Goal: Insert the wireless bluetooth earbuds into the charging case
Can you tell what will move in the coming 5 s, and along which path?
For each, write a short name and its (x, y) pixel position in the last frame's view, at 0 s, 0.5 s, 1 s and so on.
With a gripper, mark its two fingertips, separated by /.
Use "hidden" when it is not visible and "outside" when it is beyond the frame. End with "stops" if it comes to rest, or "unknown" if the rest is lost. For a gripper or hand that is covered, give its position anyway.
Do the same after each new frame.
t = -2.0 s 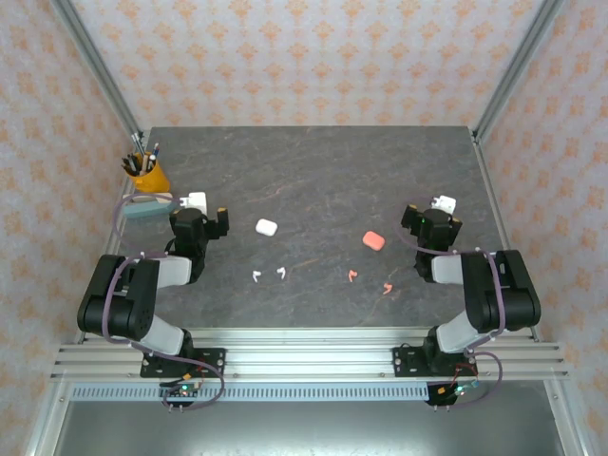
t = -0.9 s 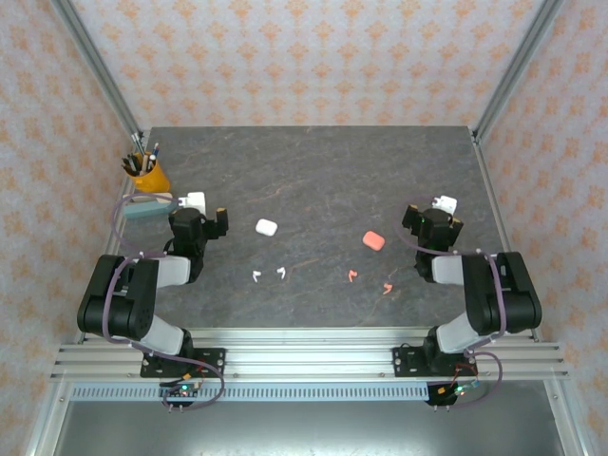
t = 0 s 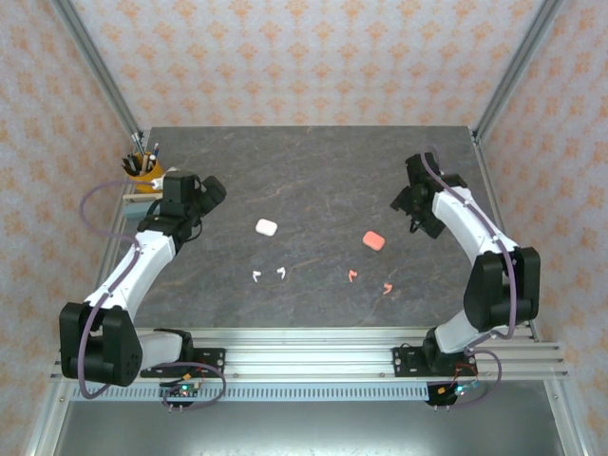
pink earbud charging case: (373, 240) (373, 240) (373, 240) (373, 240) (373, 240) (373, 241) (373, 242) (370, 239) (360, 225) hidden (335, 210)
robot's left gripper: (188, 208)/(214, 187) (252, 206)/(280, 188) (278, 210)/(306, 194) (284, 207)/(312, 191) (285, 209)/(313, 194) (287, 210)/(315, 195) (284, 214)/(313, 200) (291, 217)/(319, 203) (320, 225)/(341, 214) (335, 224)/(350, 218) (328, 222)/(346, 215)
robot's right gripper: (404, 209)/(430, 228) (371, 231)/(398, 247) (364, 235)/(391, 248) (361, 231)/(387, 243) (364, 235)/(388, 247) (367, 237)/(387, 248) (369, 238)/(386, 247) (365, 238)/(380, 247) (354, 217)/(367, 228) (348, 209)/(359, 221) (348, 203)/(366, 220)

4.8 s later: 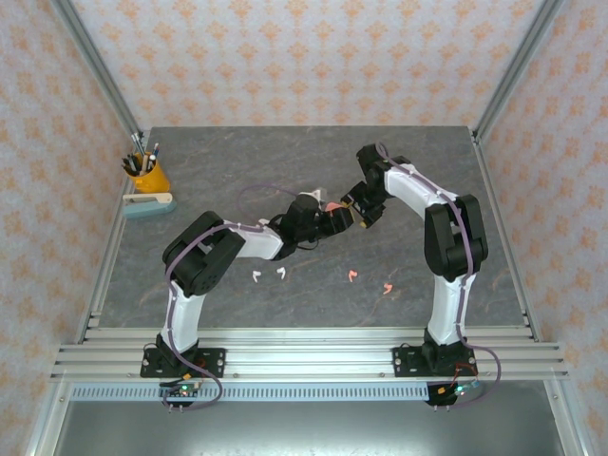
pink earbud charging case: (334, 210) (335, 211) (335, 211) (335, 211) (335, 211) (335, 211) (336, 212) (339, 213) (339, 211) (331, 207) (321, 205)
robot's left gripper: (337, 223)/(352, 217) (308, 198)/(333, 190) (280, 206)/(305, 193) (278, 205)/(303, 192) (277, 207)/(302, 194) (277, 208)/(302, 195) (280, 205)/(305, 192) (299, 217)/(322, 205) (314, 225)/(331, 214) (325, 221)/(337, 213) (328, 218)/(339, 211)
robot's right gripper: (348, 209)/(361, 223) (340, 196)/(367, 212) (325, 206)/(352, 215) (322, 212)/(348, 218) (323, 212)/(346, 217) (326, 211)/(346, 216) (328, 211)/(345, 216) (334, 212)/(349, 219) (335, 209)/(348, 219) (332, 206)/(344, 216) (333, 204)/(344, 214)

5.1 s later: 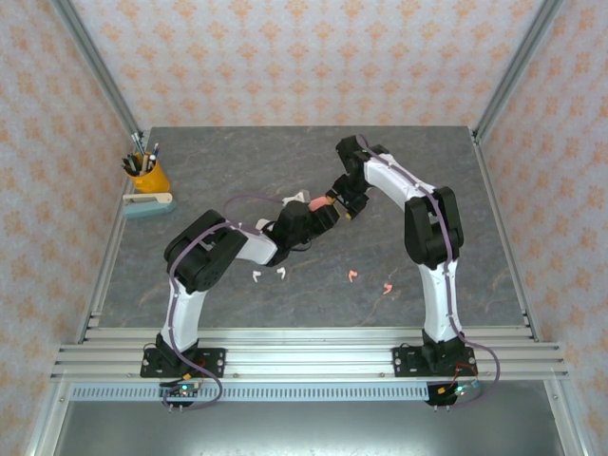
pink earbud charging case: (319, 204) (319, 204) (319, 204) (319, 204) (319, 205) (327, 214) (341, 228) (347, 235) stops
robot's left gripper: (325, 220)/(337, 212) (294, 187)/(315, 175) (269, 191)/(292, 176) (268, 191)/(291, 176) (268, 192)/(291, 176) (269, 192)/(292, 176) (270, 192)/(293, 177) (271, 195)/(294, 180) (273, 193)/(296, 178) (273, 192)/(296, 177) (279, 192)/(303, 178)
robot's right gripper: (334, 203)/(346, 215) (332, 184)/(356, 198) (305, 204)/(333, 201) (310, 210)/(337, 201) (309, 210)/(333, 203) (311, 210)/(329, 206) (333, 227)/(351, 227) (336, 235)/(361, 238) stops

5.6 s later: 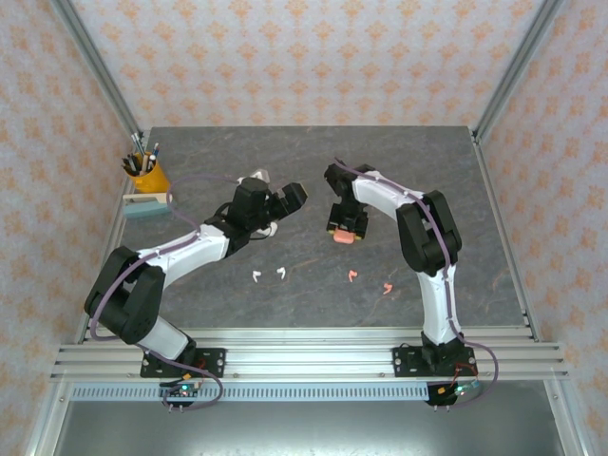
pink earbud charging case: (344, 236) (343, 233) (341, 231) (340, 228) (339, 228) (338, 228) (339, 228) (339, 227) (340, 226) (339, 223) (339, 219)
robot's left gripper: (278, 207)/(302, 193) (291, 223)/(314, 211) (304, 232)/(326, 220) (305, 229)/(326, 217) (305, 225)/(326, 213) (305, 224)/(326, 213) (305, 225)/(327, 213) (307, 230)/(329, 219) (313, 229)/(333, 218) (317, 229)/(335, 219) (324, 228)/(338, 220)
robot's right gripper: (337, 233)/(354, 237) (331, 218)/(346, 226) (333, 220)/(347, 228) (331, 222)/(351, 233) (329, 226)/(350, 235) (331, 227)/(349, 234) (332, 225)/(348, 233) (333, 224)/(348, 232) (334, 222)/(348, 230) stops

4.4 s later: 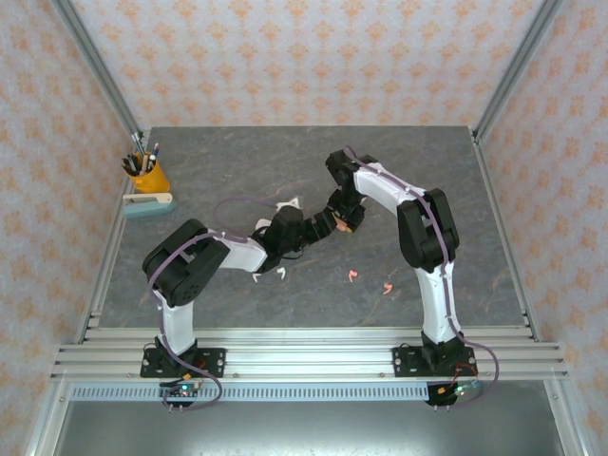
pink earbud charging case: (339, 223) (339, 220) (339, 217) hidden hidden hidden hidden hidden (328, 211) stops
robot's left gripper: (316, 230)/(334, 220) (323, 229)/(338, 221) (327, 226)/(340, 218) (332, 223)/(342, 215) (331, 221)/(340, 212) (332, 219)/(339, 212) (334, 217)/(339, 212) (330, 220)/(337, 212) (311, 213)/(324, 201) (272, 201)/(288, 182) (269, 203)/(286, 184)
robot's right gripper: (333, 220)/(347, 228) (334, 218)/(348, 227) (333, 213)/(346, 224) (332, 210)/(344, 221) (328, 212)/(340, 223) (328, 210)/(339, 221) (328, 209)/(340, 220) (335, 199)/(349, 213) (339, 187)/(362, 203) (318, 210)/(347, 215) (319, 211)/(345, 212)

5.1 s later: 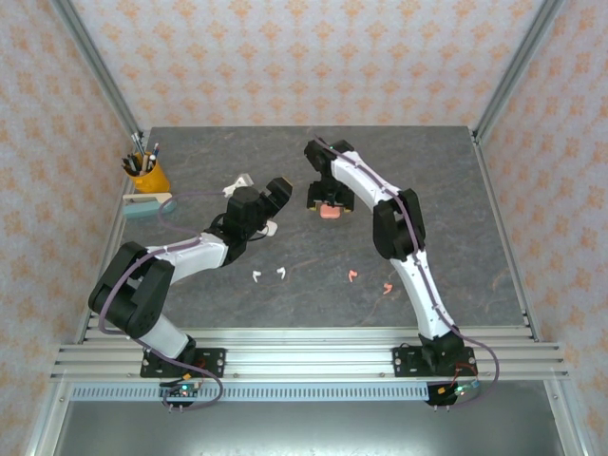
pink earbud charging case: (330, 211) (329, 215) (349, 246) (348, 250) (345, 249) (342, 249) (342, 249) (340, 247) (334, 238) stops
robot's left gripper: (269, 203)/(286, 184) (270, 205)/(286, 186) (272, 208)/(289, 190) (280, 217)/(299, 199) (278, 219)/(296, 202) (277, 221)/(296, 203) (278, 221)/(297, 204) (279, 222)/(298, 204) stops
robot's right gripper: (318, 209)/(343, 210) (322, 213)/(339, 214) (342, 243)/(360, 248) (335, 246)/(359, 252) (334, 247)/(358, 253) (337, 247)/(352, 251) (337, 247)/(352, 250) (336, 244)/(351, 248) (334, 234)/(342, 237) (329, 233)/(352, 241) (322, 230)/(350, 234)

